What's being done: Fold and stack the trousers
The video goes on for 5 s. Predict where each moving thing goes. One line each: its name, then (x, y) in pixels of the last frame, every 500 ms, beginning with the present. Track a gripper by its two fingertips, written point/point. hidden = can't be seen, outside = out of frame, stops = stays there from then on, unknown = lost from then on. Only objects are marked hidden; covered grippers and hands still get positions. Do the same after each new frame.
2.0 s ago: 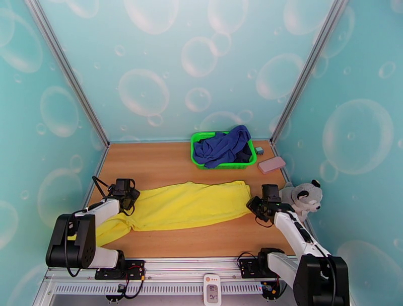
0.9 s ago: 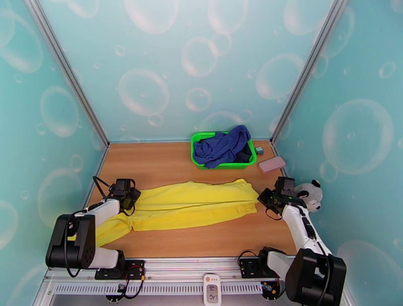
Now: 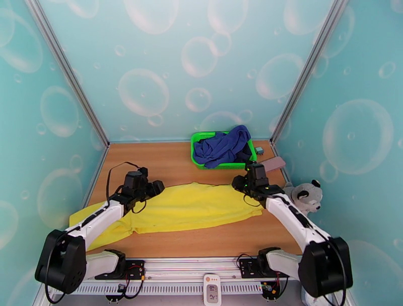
yellow trousers: (169, 210) (169, 210) (169, 209) (169, 208) (170, 208) (170, 208) (170, 208) (170, 209) (170, 209) (170, 208) (176, 207)
left gripper: (161, 190)/(160, 196) (167, 203)/(165, 209) (174, 217)/(171, 221) (178, 225)/(174, 228) (180, 225)/(176, 227) (184, 225)/(181, 226) (185, 225)/(183, 227) (187, 229)/(184, 230) (183, 226)/(178, 228) (166, 200)/(163, 206) (152, 197)/(150, 201)
right gripper: (234, 186)/(237, 191) (225, 191)/(227, 197) (215, 196)/(218, 202) (211, 201)/(213, 207) (213, 203)/(216, 209) (214, 201)/(216, 208) (216, 201)/(218, 207) (218, 199)/(220, 205) (212, 199)/(214, 205) (195, 200)/(196, 204) (211, 193)/(212, 196)

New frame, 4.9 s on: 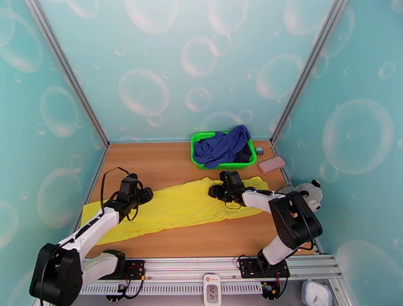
yellow trousers: (174, 208) (185, 203) (194, 200) (194, 200) (194, 200) (194, 200) (194, 200) stops
left gripper: (149, 198)/(147, 202) (164, 195)/(163, 197) (178, 190)/(176, 194) (135, 193)/(128, 197) (130, 208)/(125, 211) (129, 208)/(126, 210) (126, 206)/(124, 207) (122, 198)/(120, 199) (118, 178)/(116, 180) (120, 190)/(118, 191) (128, 202)/(126, 205)
right gripper: (211, 193)/(212, 196) (213, 193)/(213, 195) (211, 186)/(212, 191) (192, 197)/(194, 203) (193, 201)/(195, 207) (195, 202)/(196, 207) (201, 204)/(202, 208) (203, 202)/(203, 204) stops

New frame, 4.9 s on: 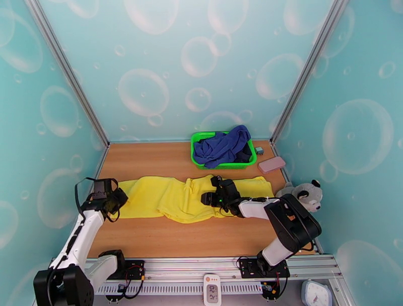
left gripper: (125, 201)/(123, 203) (141, 205)/(137, 209) (131, 200)/(126, 205) (128, 199)/(123, 204) (127, 201)/(124, 204) (124, 195)/(122, 196) (123, 188)/(121, 190) (127, 190)/(123, 194) (130, 192)/(126, 198) (130, 190)/(125, 195) (130, 187)/(125, 192)

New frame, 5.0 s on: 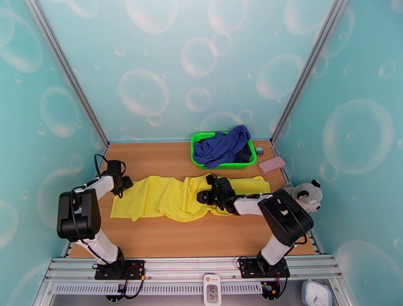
left gripper: (130, 187)/(125, 192) (128, 189)/(124, 192) (125, 190)/(123, 192) (122, 189)/(121, 190) (121, 184)/(119, 186) (124, 188)/(120, 191) (125, 197)/(120, 202) (122, 200)/(117, 205) (118, 199)/(114, 204) (113, 199)/(108, 204) (108, 200)/(104, 206)
right gripper: (199, 199)/(200, 201) (199, 199)/(200, 202) (200, 200)/(200, 202) (200, 200)/(200, 202) (200, 200)/(200, 202) (198, 199)/(199, 203) (180, 203)/(183, 209) (153, 210)/(157, 214) (147, 210)/(152, 214) (149, 211)/(153, 213) (152, 211)/(157, 214)

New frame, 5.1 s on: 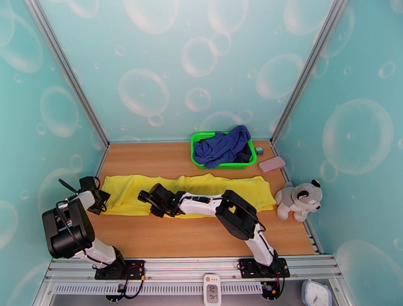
yellow trousers: (185, 196) (184, 196) (181, 196) (181, 196) (181, 196) (181, 196) (180, 197) (179, 197) (178, 197) stops
left gripper: (107, 200)/(103, 206) (104, 198)/(100, 203) (98, 195)/(96, 198) (104, 193)/(98, 200) (104, 199)/(99, 204) (102, 201)/(99, 203) (99, 200)/(98, 202) (95, 197)/(92, 200) (95, 196)/(91, 200) (103, 192)/(99, 198) (98, 193)/(96, 196)
right gripper: (153, 212)/(158, 215) (153, 213)/(159, 217) (186, 205)/(191, 211) (191, 202)/(195, 209) (195, 203)/(198, 209) (199, 203)/(202, 209) (211, 202)/(214, 209) (218, 202)/(220, 208) (221, 199)/(223, 206) (214, 198)/(216, 205) (211, 198)/(213, 205)

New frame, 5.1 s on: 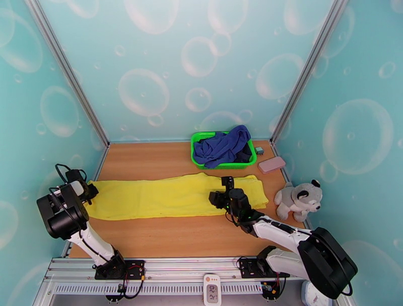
yellow trousers: (174, 197) (171, 196) (182, 196) (190, 195) (197, 196) stops
left gripper: (96, 194)/(95, 196) (92, 186)/(91, 188) (128, 180)/(126, 181) (158, 181)/(156, 182) (184, 186)/(182, 187) (184, 181)/(181, 187) (190, 190)/(188, 196) (196, 199)/(195, 205) (161, 191)/(159, 196) (151, 193)/(151, 197) (150, 195)/(149, 199)
right gripper: (210, 198)/(213, 205) (213, 197)/(215, 204) (214, 195)/(216, 202) (214, 195)/(216, 201) (215, 195)/(217, 201) (214, 195)/(216, 201) (214, 196)/(216, 202) (214, 196)/(216, 202) (201, 197)/(203, 203) (195, 197)/(197, 202) (193, 196)/(194, 201)

